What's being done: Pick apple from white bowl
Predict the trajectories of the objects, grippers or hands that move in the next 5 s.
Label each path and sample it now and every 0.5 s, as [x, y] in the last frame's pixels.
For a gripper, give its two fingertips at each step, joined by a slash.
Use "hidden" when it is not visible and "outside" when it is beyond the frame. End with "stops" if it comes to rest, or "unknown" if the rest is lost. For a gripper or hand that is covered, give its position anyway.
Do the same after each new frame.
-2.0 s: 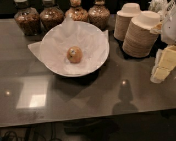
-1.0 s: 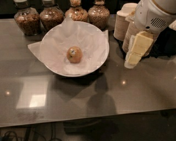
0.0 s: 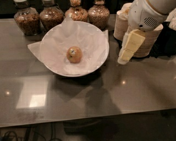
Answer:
robot gripper: [122, 62]/[120, 17] [114, 62]/[109, 18] [105, 61]/[99, 20] [98, 61]/[92, 22] [92, 60]/[87, 28] [89, 60]/[85, 32] [89, 62]/[86, 34] [87, 61]/[83, 34] [85, 61]/[80, 33] [81, 58]/[75, 27] [81, 58]/[74, 26]

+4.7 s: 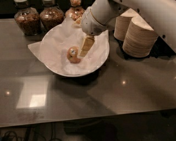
robot gripper: [80, 57]/[73, 25] [82, 59]/[75, 27] [83, 60]/[76, 29] [85, 64]/[79, 35] [84, 65]/[78, 38] [82, 65]/[77, 40] [80, 65]/[74, 43] [77, 65]/[72, 47] stops

